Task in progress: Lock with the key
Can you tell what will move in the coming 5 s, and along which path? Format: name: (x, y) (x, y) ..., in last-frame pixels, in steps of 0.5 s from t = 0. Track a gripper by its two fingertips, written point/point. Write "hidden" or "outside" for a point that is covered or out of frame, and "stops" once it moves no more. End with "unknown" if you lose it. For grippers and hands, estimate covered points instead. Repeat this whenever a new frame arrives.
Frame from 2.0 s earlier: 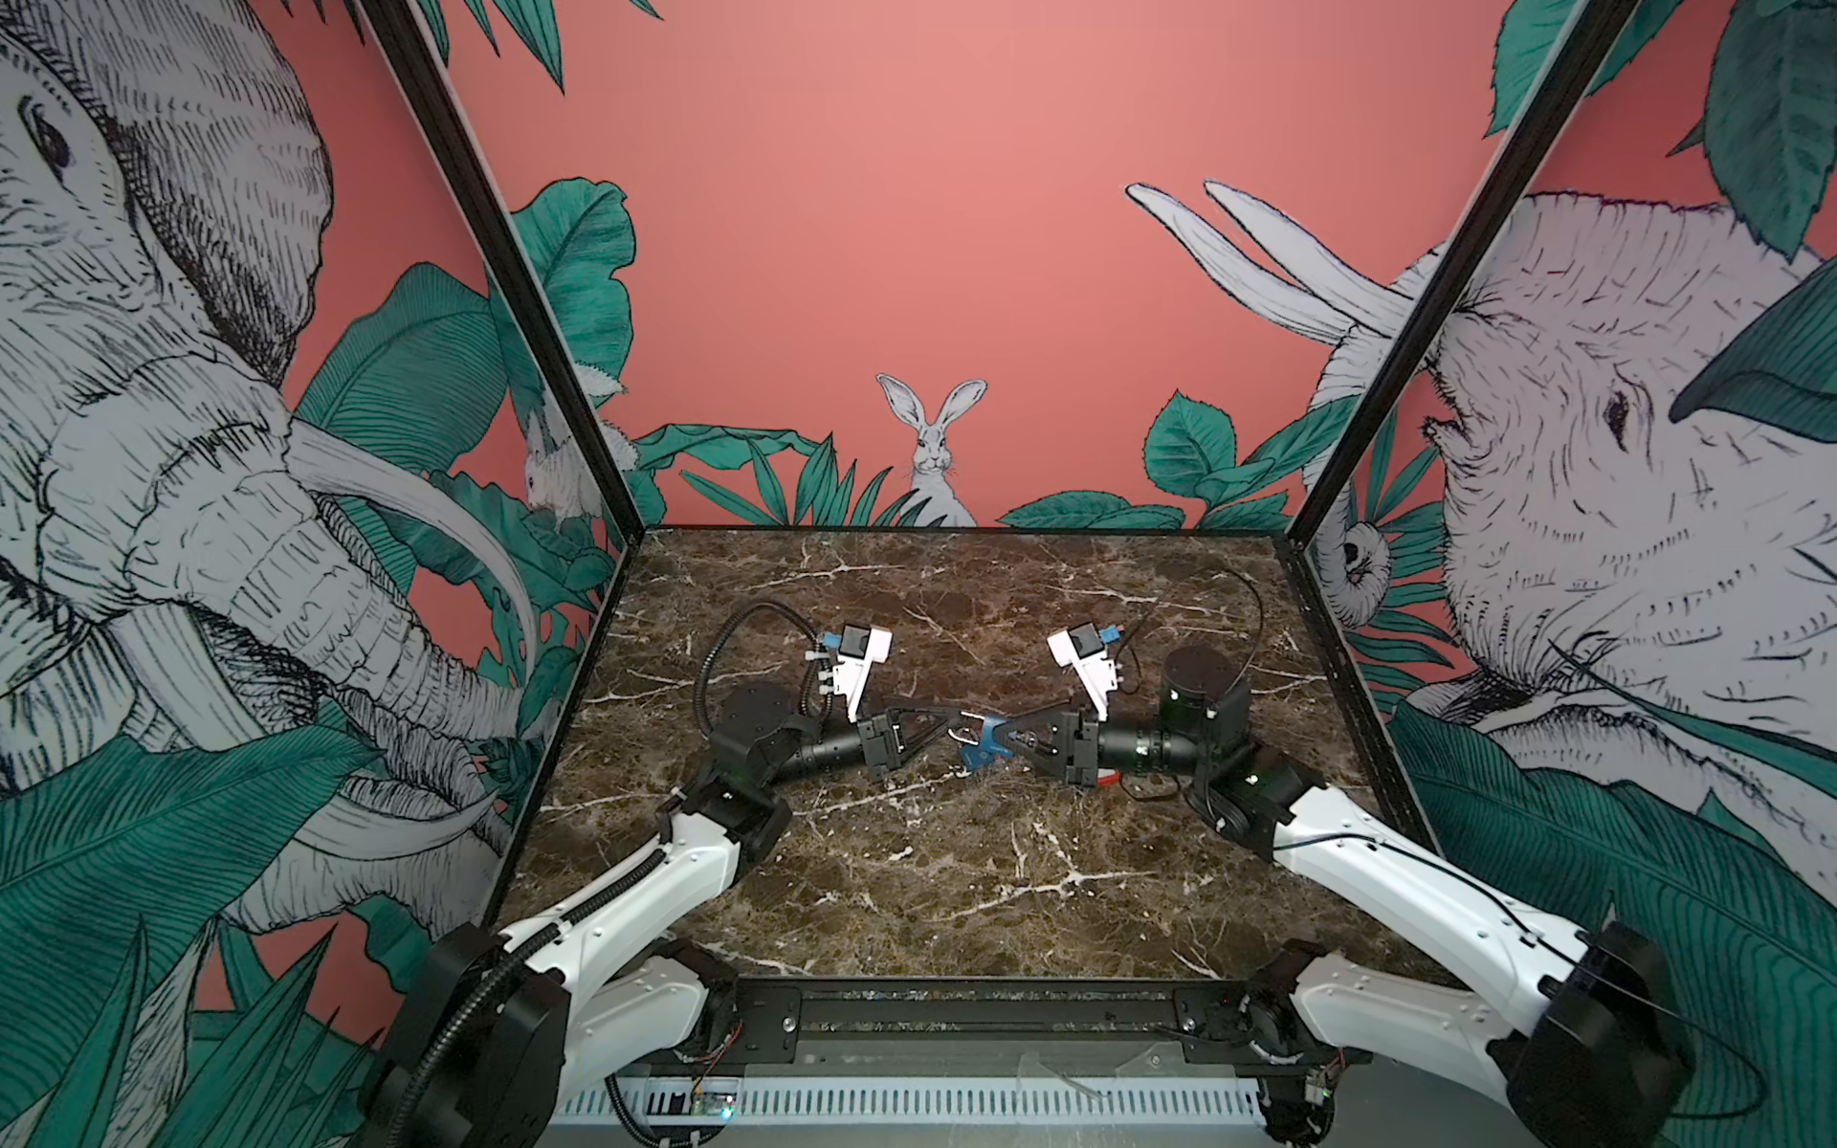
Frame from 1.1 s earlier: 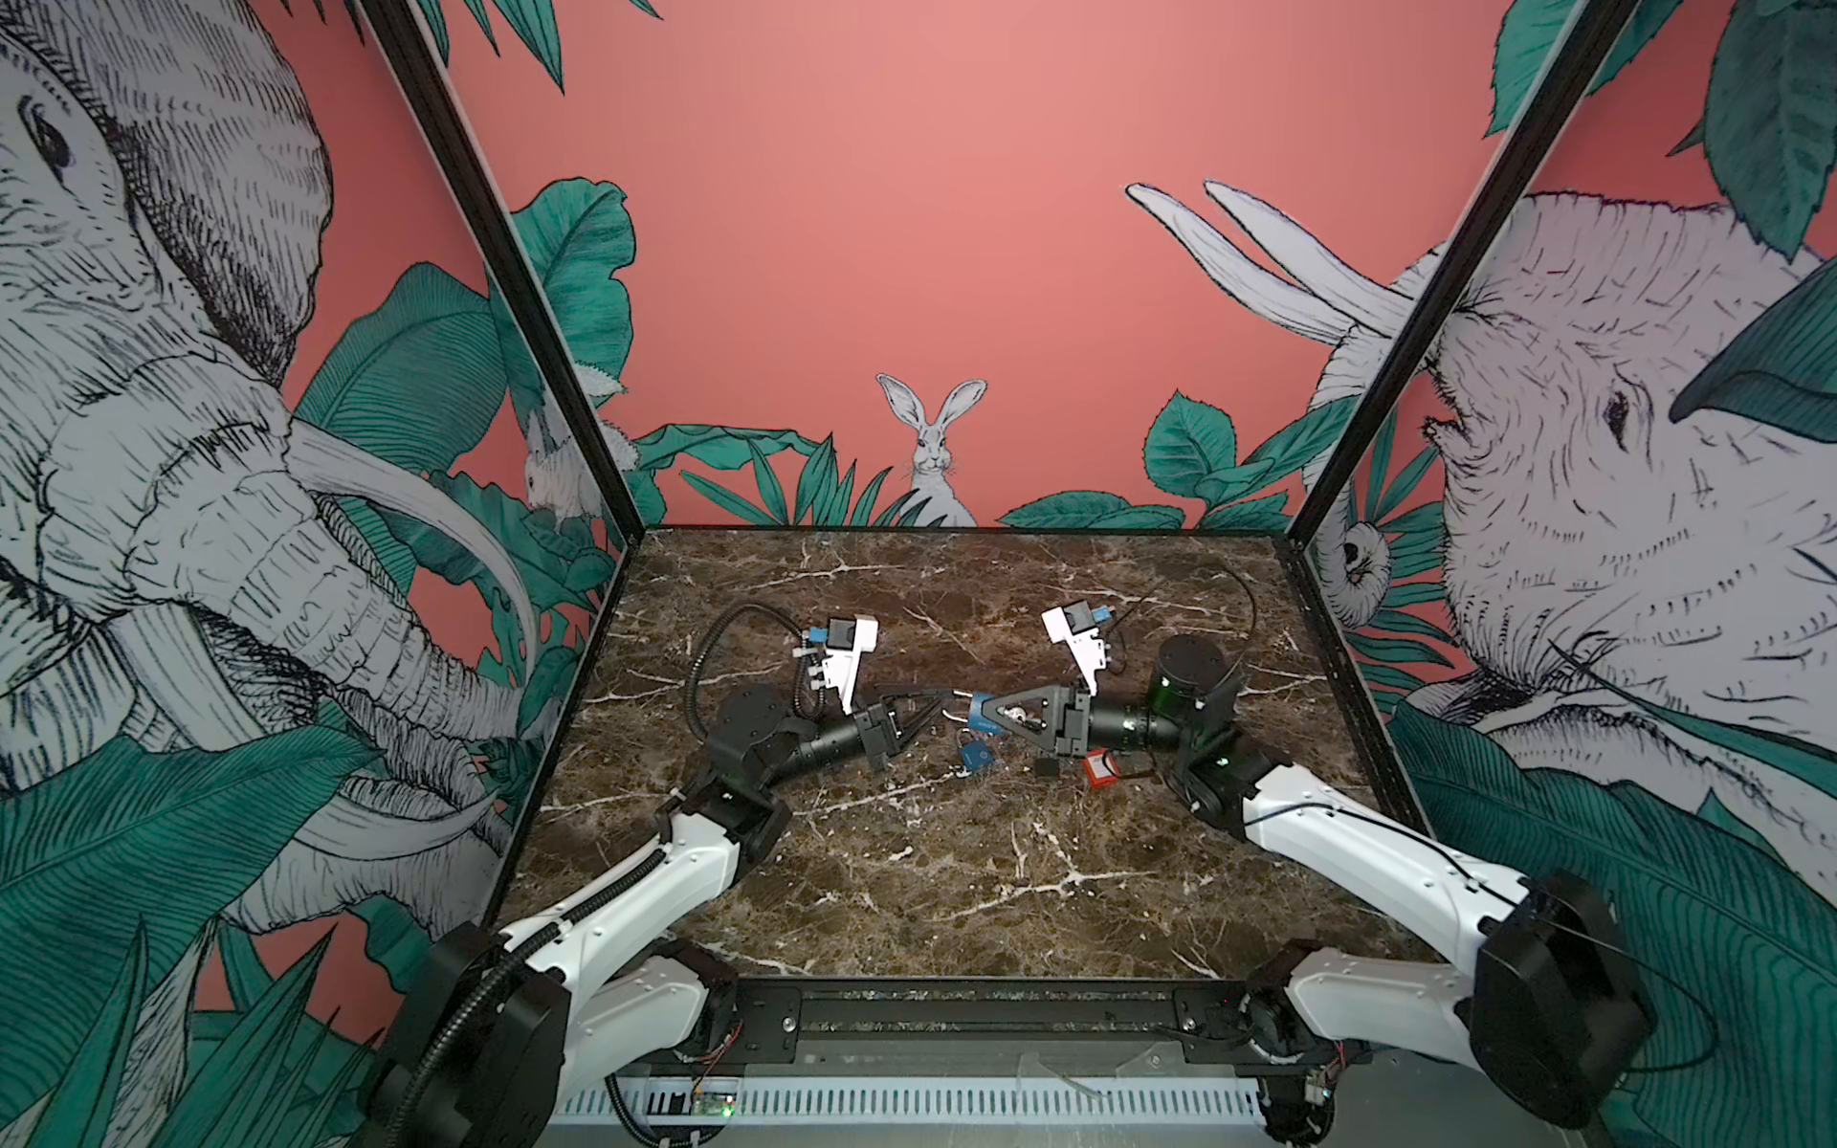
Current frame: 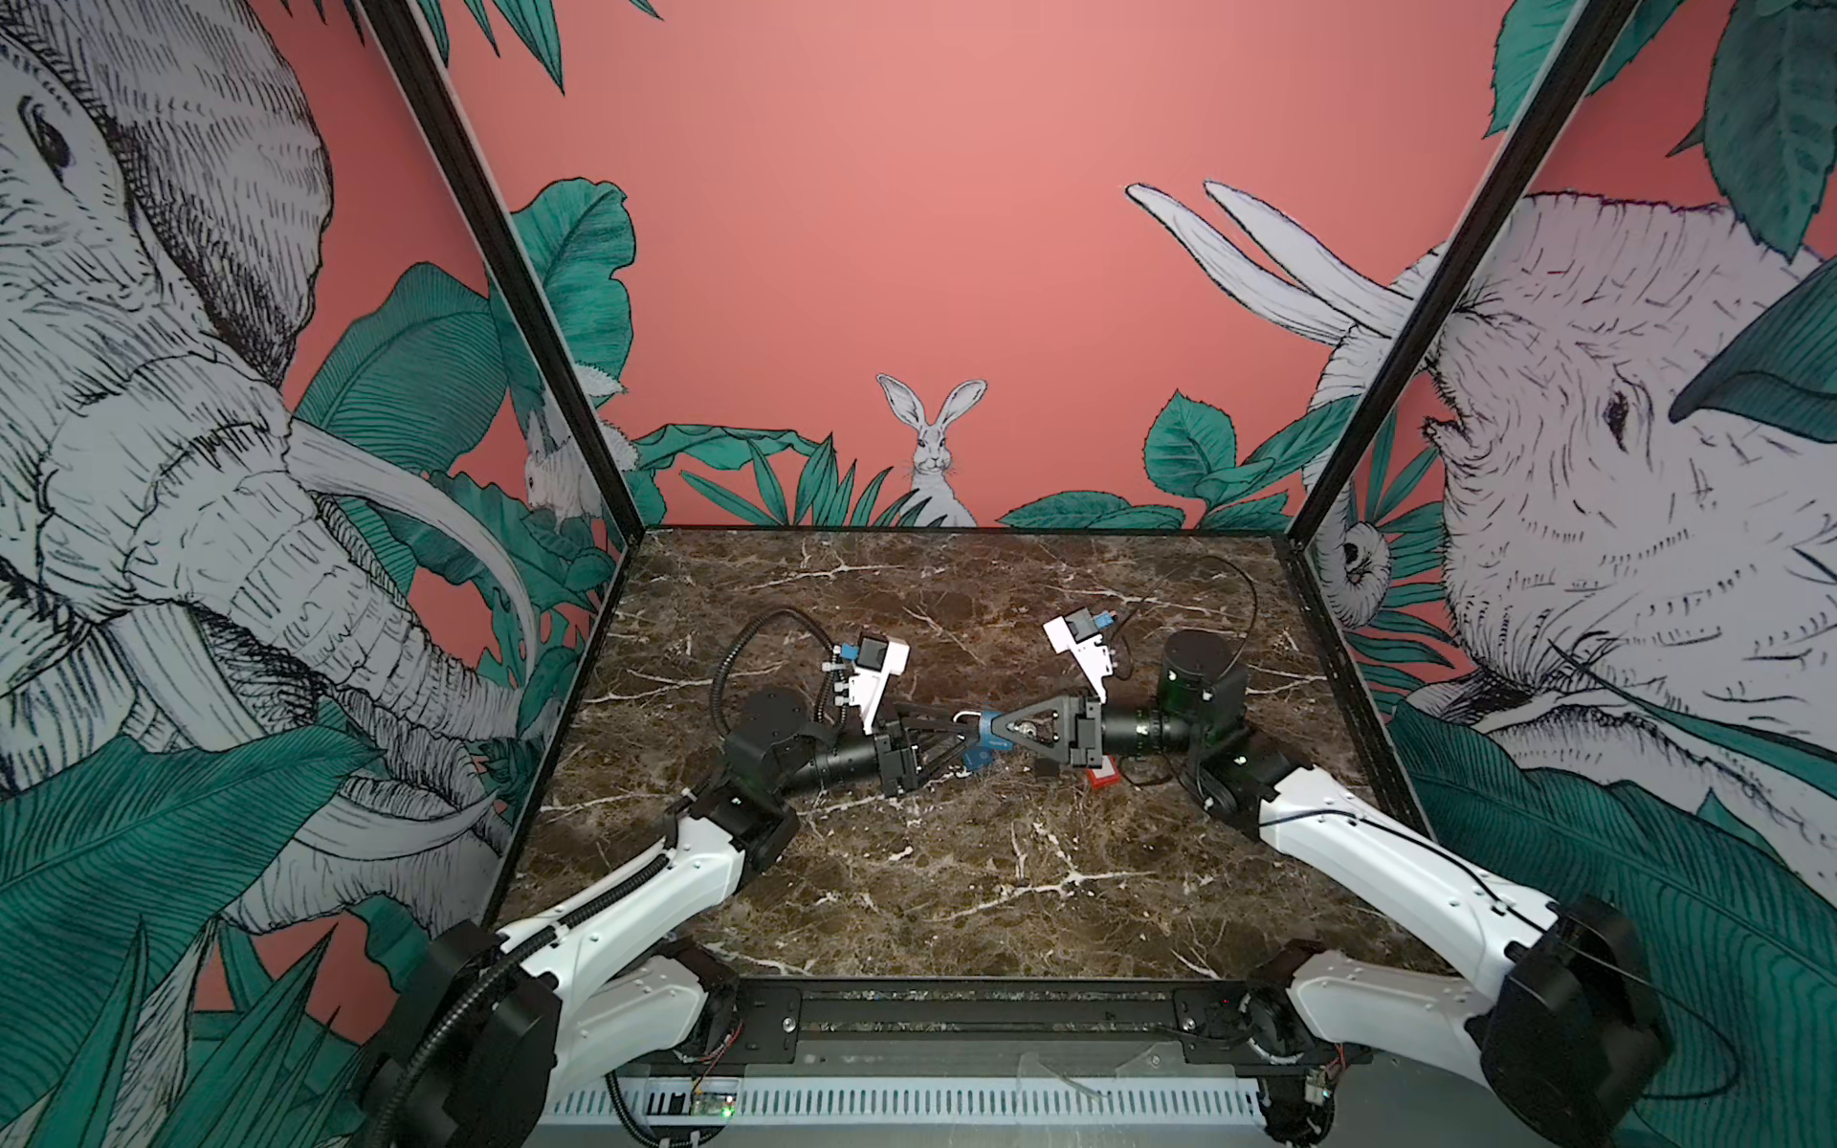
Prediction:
robot's right gripper: (993, 727)/(993, 725) (989, 740)/(989, 739) (991, 735)/(992, 734) (993, 731)/(994, 729) (993, 730)/(994, 728) (994, 724)/(995, 722) (1018, 708)/(1025, 703) stops

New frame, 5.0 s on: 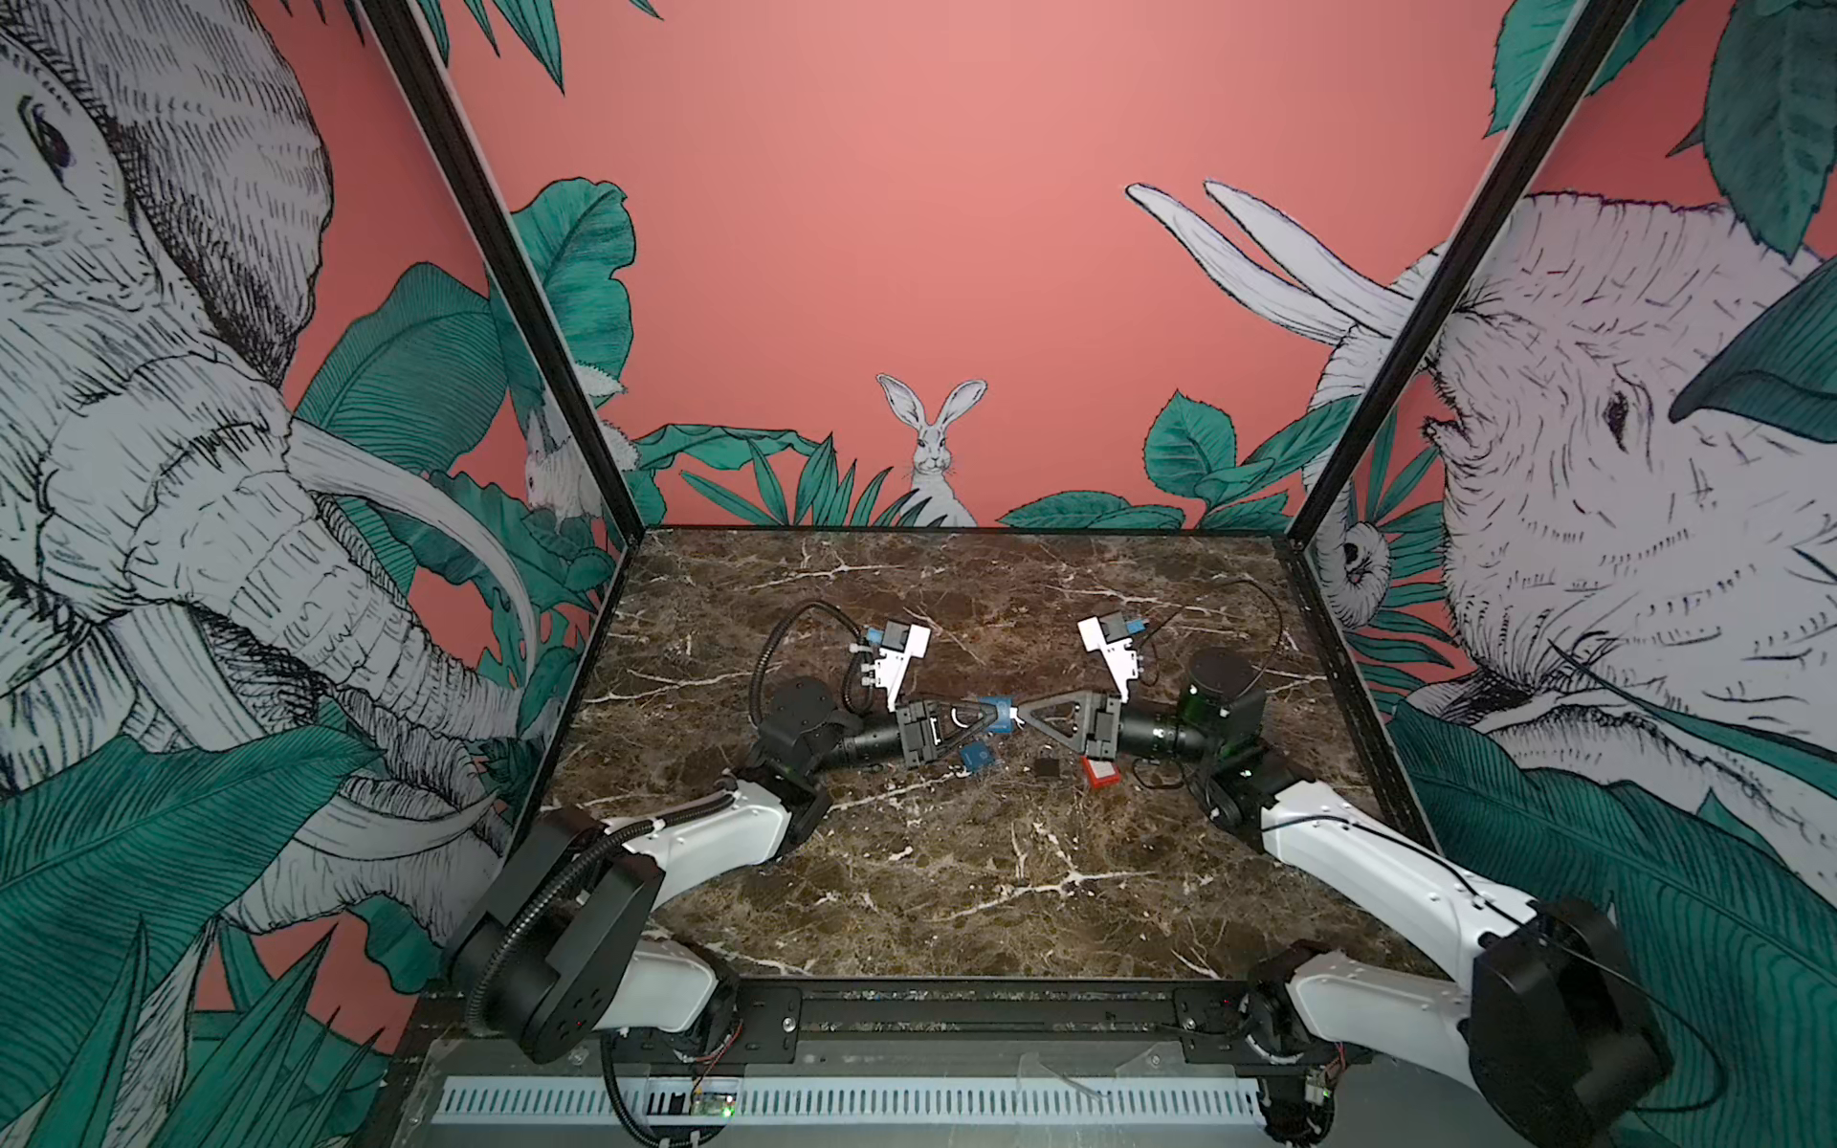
blue padlock: (990, 715) (988, 716) (974, 717) (941, 715) (902, 738) (888, 745) (884, 748) (878, 750) (873, 752) (885, 746) (902, 773)
small silver key: (1019, 712) (1015, 714) (1019, 707) (1033, 689) (974, 746) (940, 769) (934, 772) stops
robot's left gripper: (993, 711)/(995, 714) (998, 716)/(1000, 718) (987, 706)/(988, 707) (954, 707)/(959, 709) (913, 731)/(920, 732) (900, 736)/(907, 737) (902, 740)/(909, 741) (903, 742)/(910, 743) (880, 738)/(888, 740) (893, 730)/(901, 734) (914, 766)/(919, 771)
robot's right gripper: (1018, 712)/(1018, 712) (1014, 716)/(1014, 716) (1023, 709)/(1024, 709) (1044, 691)/(1045, 691) (962, 736)/(963, 737) (944, 742)/(945, 743) (939, 751)/(940, 752) (926, 762)/(930, 767) (937, 759)/(947, 769) (1002, 717)/(1013, 725) (1017, 711)/(1027, 715)

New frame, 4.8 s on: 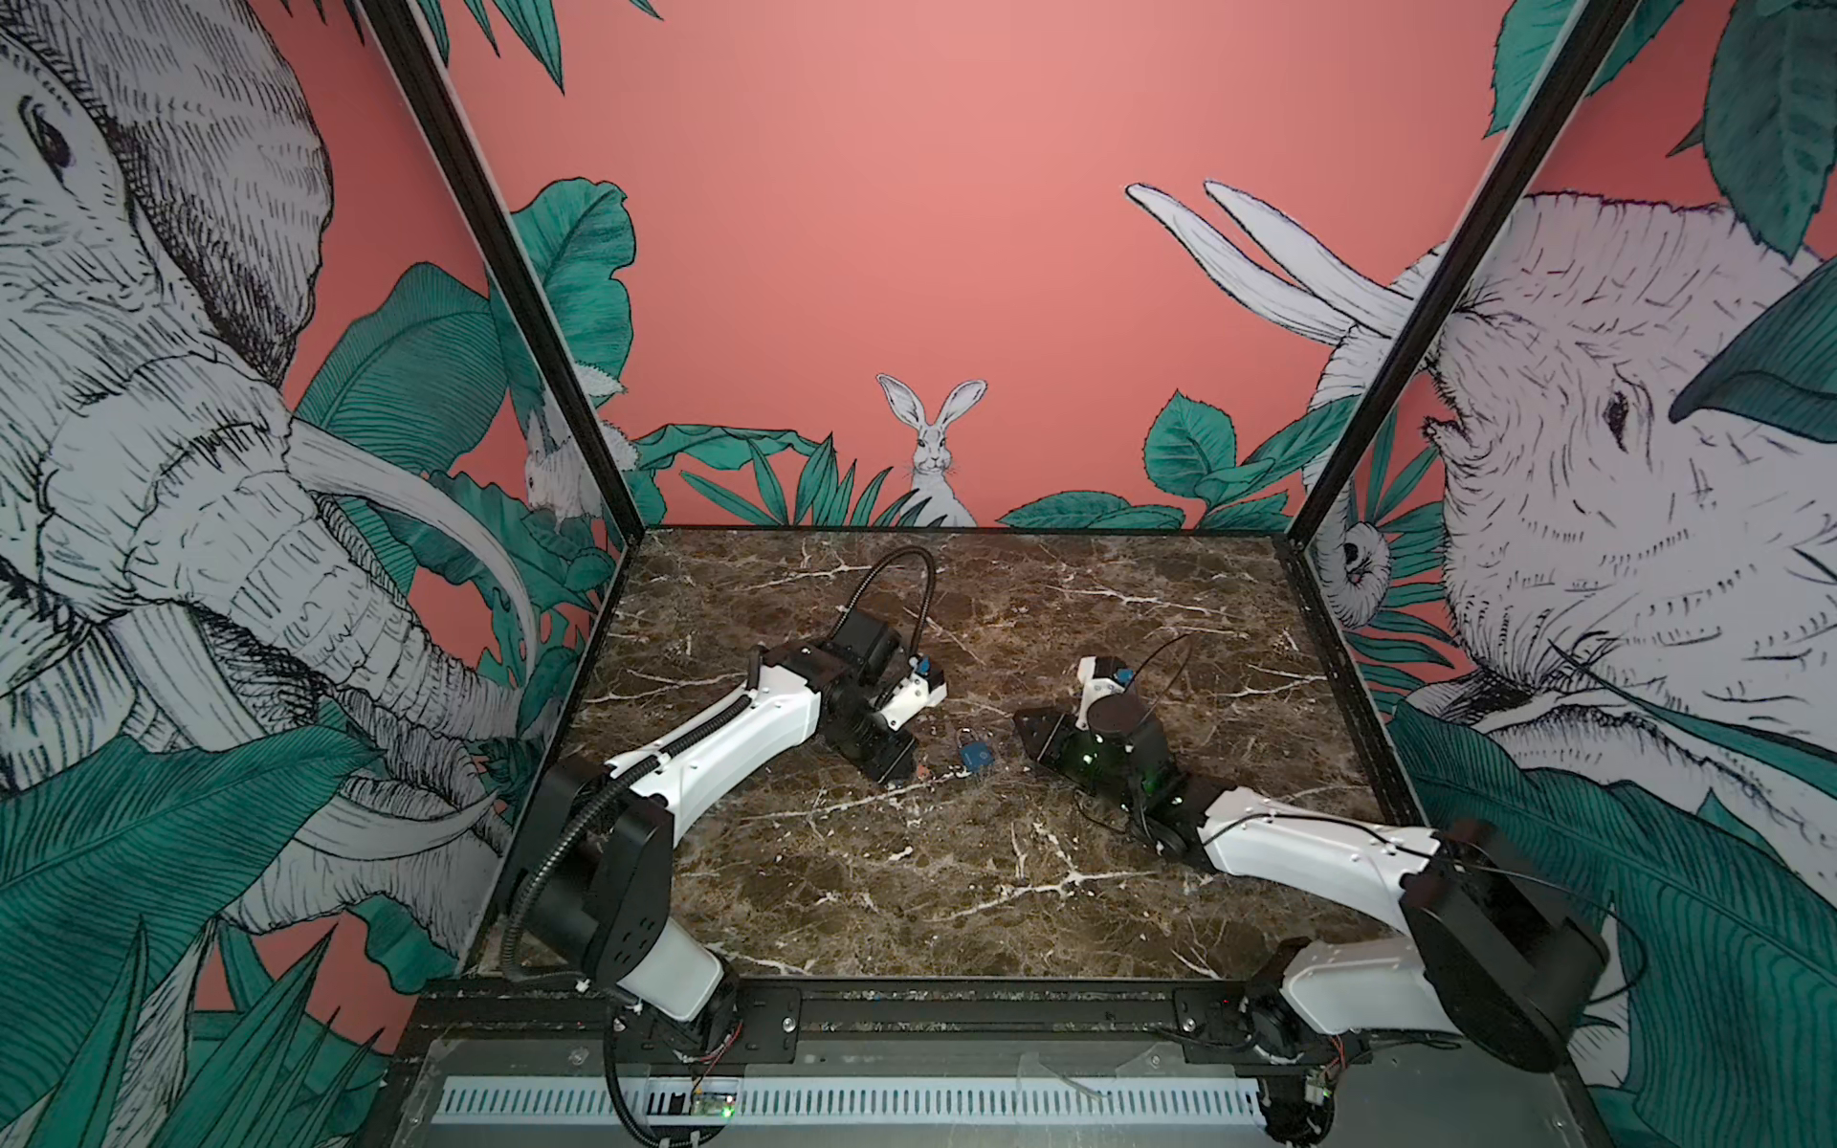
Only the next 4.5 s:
robot's left gripper: (903, 767)/(909, 772) (919, 793)/(924, 797) (903, 789)/(908, 793) (894, 760)/(913, 779) (874, 690)/(909, 731) (769, 622)/(835, 652) (669, 692)/(741, 688) (698, 688)/(766, 689) stops
robot's right gripper: (1017, 714)/(1028, 719) (1018, 717)/(1028, 721) (1029, 721)/(1039, 725) (1031, 720)/(1042, 725) (1032, 718)/(1045, 723) (1046, 652)/(1115, 636) (1104, 672)/(1183, 655) (1176, 676)/(1259, 673) (1171, 707)/(1242, 701) (1190, 684)/(1261, 688)

